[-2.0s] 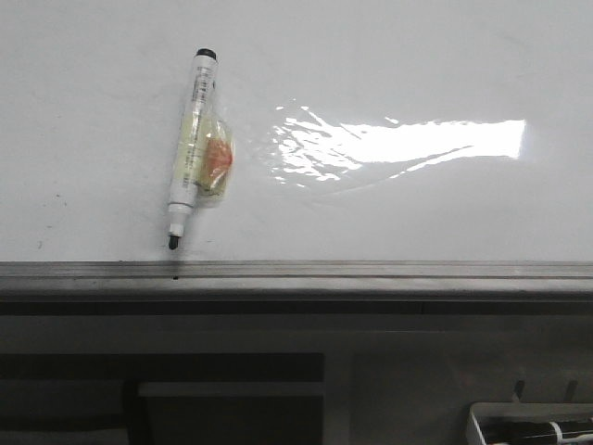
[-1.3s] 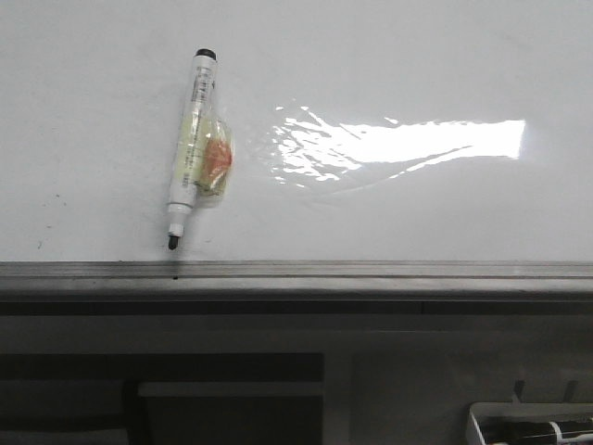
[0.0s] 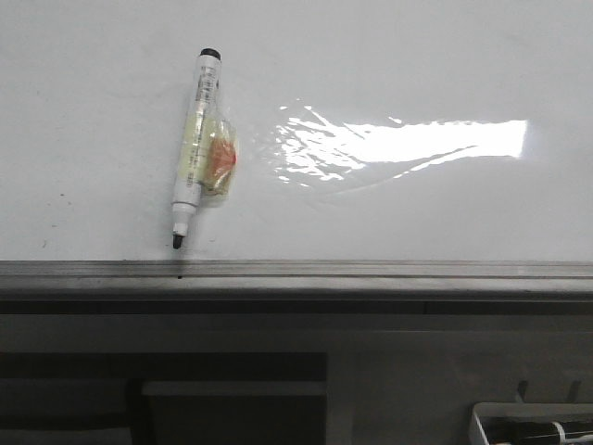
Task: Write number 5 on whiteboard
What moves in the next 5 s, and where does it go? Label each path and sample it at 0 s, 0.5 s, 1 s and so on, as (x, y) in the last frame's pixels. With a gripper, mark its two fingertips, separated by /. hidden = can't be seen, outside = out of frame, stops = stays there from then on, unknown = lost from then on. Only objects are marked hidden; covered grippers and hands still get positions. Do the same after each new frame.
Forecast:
white marker with taped red magnet: (199, 149) (197, 149) (196, 149) (209, 148) (258, 148) (291, 165) (301, 117) (324, 206) (408, 70) (386, 26) (386, 62)
left gripper: outside (50, 130)/(9, 125) (171, 168)/(128, 158) (200, 204)/(178, 176) (206, 234)/(193, 181) (226, 253)/(220, 174) (240, 221)/(233, 135) (221, 130)/(215, 38) outside outside outside
right gripper: outside outside outside outside (475, 42)/(494, 23) (284, 166)/(309, 119) (261, 158)/(279, 121) (287, 233)/(301, 188) (385, 70)/(393, 51) (368, 24)/(376, 12) (364, 63)/(374, 48)

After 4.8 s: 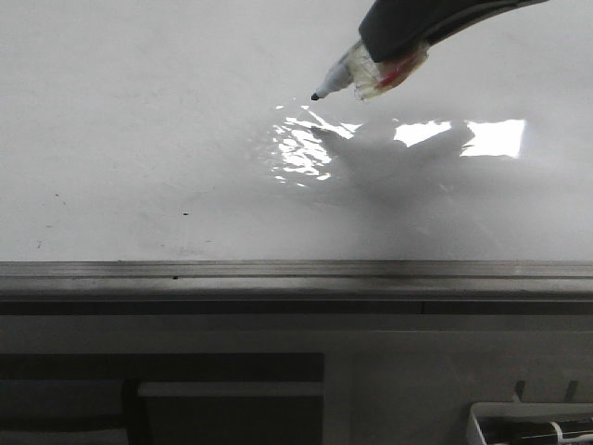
white marker with taped red magnet: (389, 46) (382, 90) (388, 116) (416, 132) (410, 162) (394, 64) (382, 77) (379, 82) (455, 77) hidden hidden
right gripper: (367, 46)/(376, 32) (358, 91)/(369, 76) (365, 115)/(375, 100) (391, 131)/(402, 116) (380, 165)/(394, 148) (369, 61)/(382, 48) (356, 76)/(371, 63) (354, 82)/(369, 68) (428, 77)/(444, 63) outside outside

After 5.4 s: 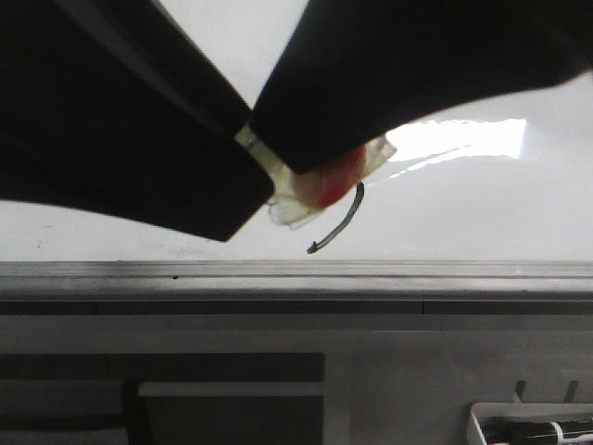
white marker with taped red magnet: (306, 125) (290, 144) (285, 133) (263, 96) (244, 64) (257, 74) (233, 87) (191, 122) (189, 141) (193, 147) (190, 147)
left gripper: (252, 213)/(243, 130) (247, 229)/(232, 130) (246, 232)/(226, 135) (240, 193)/(212, 121) (249, 127)/(216, 95) (275, 118)/(239, 100) (251, 126)/(214, 112) (212, 161)/(173, 145) (212, 178)/(172, 163) (233, 173)/(176, 167) outside
right gripper: (272, 148)/(287, 107) (248, 171)/(268, 122) (205, 89)/(256, 54) (176, 23)/(250, 0) outside outside outside outside outside outside outside

